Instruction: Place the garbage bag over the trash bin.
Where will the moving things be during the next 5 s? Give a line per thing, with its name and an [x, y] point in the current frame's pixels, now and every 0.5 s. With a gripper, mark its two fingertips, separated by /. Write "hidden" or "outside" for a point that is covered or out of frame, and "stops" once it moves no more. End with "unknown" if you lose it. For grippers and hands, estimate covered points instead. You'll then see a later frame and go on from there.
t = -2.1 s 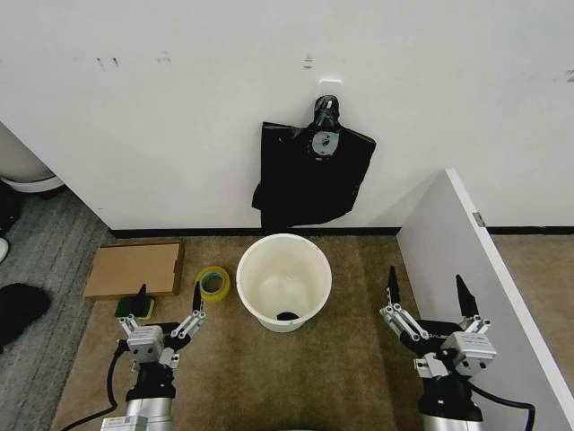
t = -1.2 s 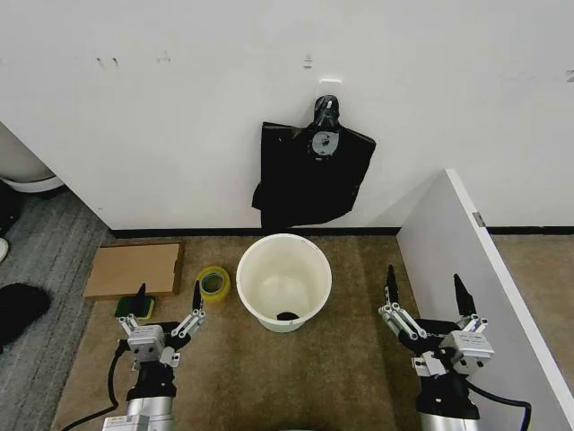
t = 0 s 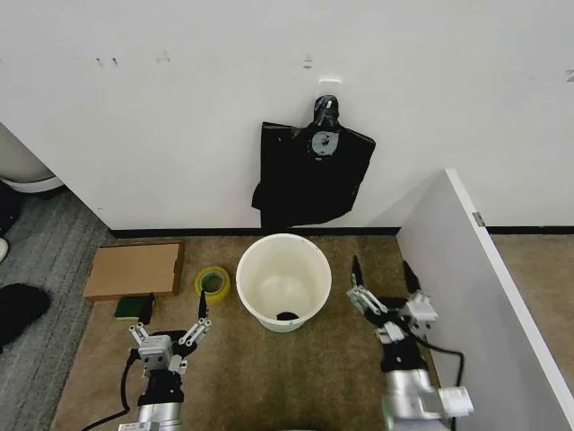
robot's right gripper: [395, 261]/[354, 258] [366, 234]/[332, 234] [344, 199]/[327, 188] [321, 168]/[313, 154] [314, 161]/[303, 151] [327, 157]/[317, 146] [330, 146]/[323, 133] [325, 143]/[321, 136] [324, 143]/[324, 142] [325, 158]/[325, 158] [321, 193]/[321, 193]

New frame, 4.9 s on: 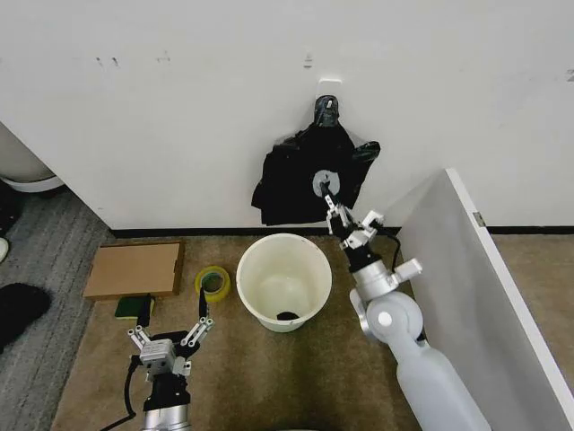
black garbage bag: [314, 174] [315, 177] [319, 186] [317, 200] [311, 212] [317, 218] [314, 213] [315, 198] stops
robot's left gripper: [153, 296]/[202, 290] [153, 295]/[202, 290] [154, 293]/[203, 289] [154, 293]/[203, 288] [154, 292]/[203, 288] [154, 293]/[203, 289] [154, 290]/[203, 286] [188, 251]/[236, 264] [222, 205]/[266, 234] [225, 201]/[261, 235] [264, 161]/[300, 191]
robot's right gripper: [322, 185]/[322, 185] [317, 222]/[317, 222] [310, 264]/[310, 264] [308, 298]/[308, 298] [304, 326]/[304, 326] [302, 339]/[302, 339] [303, 332]/[303, 333] [301, 290]/[301, 290] [281, 289]/[281, 290] [276, 292]/[276, 292] [286, 287]/[286, 287]

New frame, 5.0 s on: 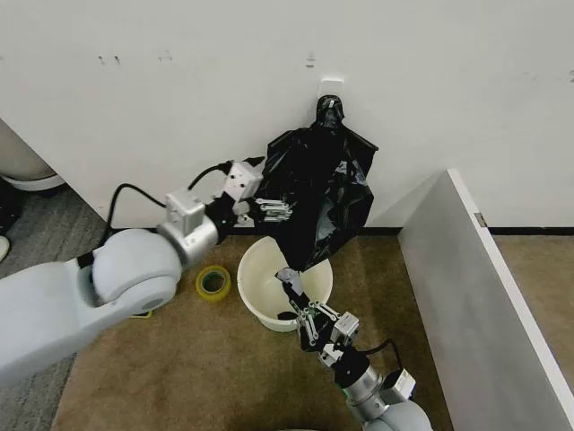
black garbage bag: [313, 198] [313, 198] [311, 199] [306, 199] [301, 200] [301, 200] [302, 199] [302, 198] stops
robot's left gripper: [264, 161]/[300, 191] [273, 183]/[306, 211] [278, 191]/[298, 208] [287, 198]/[289, 199] [251, 200]/[252, 200] [251, 212]/[252, 213] [257, 214]/[257, 214] [256, 215]/[256, 215] [251, 216]/[252, 216] [236, 200]/[252, 205] [236, 196]/[271, 224]
robot's right gripper: [286, 287]/[286, 287] [289, 285]/[289, 285] [289, 284]/[289, 284] [289, 284]/[289, 284] [301, 290]/[291, 299] [353, 248]/[314, 266] [338, 219]/[300, 242] [318, 226]/[300, 238] [310, 228]/[310, 228] [311, 220]/[310, 220] [308, 219]/[307, 220]

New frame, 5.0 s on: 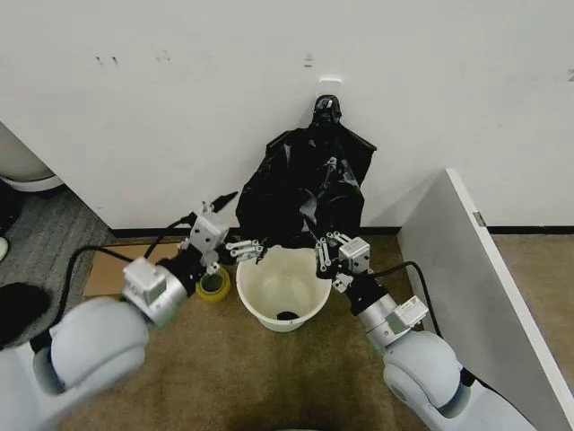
black garbage bag: [303, 194] [304, 194] [305, 194] [307, 194] [306, 194] [301, 202] [294, 224] [285, 238] [281, 232] [272, 237] [273, 242]
robot's left gripper: [236, 196]/[271, 224] [252, 168]/[286, 199] [266, 177]/[293, 211] [265, 183]/[283, 205] [262, 188]/[266, 192] [239, 178]/[239, 178] [254, 244]/[254, 244] [230, 207]/[231, 207] [222, 182]/[222, 182] [229, 194]/[229, 194] [217, 197]/[217, 197]
robot's right gripper: [308, 219]/[307, 220] [307, 222]/[307, 222] [308, 222]/[308, 222] [310, 221]/[310, 221] [314, 220]/[313, 220] [318, 215]/[318, 215] [318, 237]/[318, 237] [332, 234]/[332, 234] [323, 216]/[323, 216] [312, 237]/[312, 237] [317, 248]/[317, 248]

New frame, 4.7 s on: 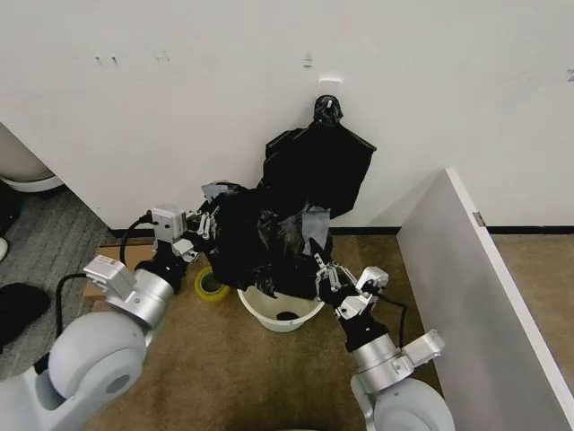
black garbage bag: [268, 242] [276, 243] [284, 244] [293, 237] [290, 248] [285, 263] [285, 281] [286, 294] [285, 298] [285, 302] [285, 305]
robot's left gripper: [222, 197]/[222, 197] [224, 192]/[225, 192] [242, 192]/[242, 192] [253, 182]/[253, 182] [245, 212]/[245, 212] [240, 241]/[240, 241] [232, 271]/[232, 271] [229, 295]/[230, 295] [229, 309]/[229, 309] [222, 311]/[222, 311] [221, 314]/[222, 314]
robot's right gripper: [312, 244]/[311, 244] [329, 233]/[328, 233] [332, 229]/[332, 229] [336, 221]/[335, 221] [315, 259]/[315, 259] [316, 281]/[316, 281] [317, 299]/[317, 299] [327, 312]/[327, 312] [324, 325]/[324, 325] stops

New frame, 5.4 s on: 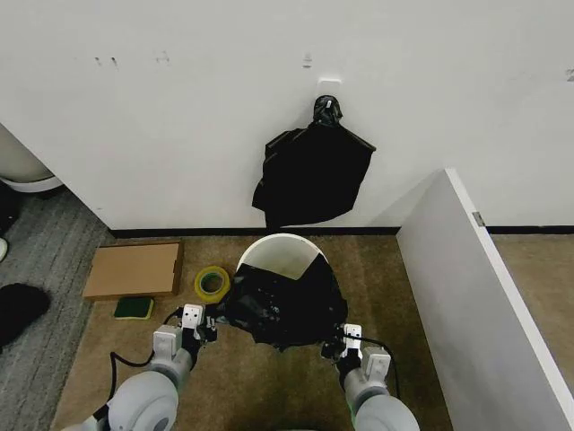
black garbage bag: [286, 305] [287, 306] [292, 311] [289, 314] [280, 316] [279, 315] [280, 313] stops
robot's left gripper: [214, 308]/[215, 308] [217, 308]/[217, 308] [213, 322]/[232, 325] [183, 332]/[223, 335] [165, 323]/[205, 326] [181, 317]/[218, 317] [194, 300]/[230, 306] [187, 315]/[227, 324] [192, 313]/[233, 323] [191, 315]/[232, 324] [194, 310]/[235, 319]
robot's right gripper: [326, 328]/[326, 328] [327, 330]/[326, 329] [345, 338]/[324, 340] [355, 345]/[318, 350] [354, 350]/[315, 360] [352, 336]/[312, 349] [362, 306]/[321, 315] [344, 274]/[313, 293] [312, 241]/[288, 260] [296, 231]/[278, 254] [298, 233]/[286, 250]

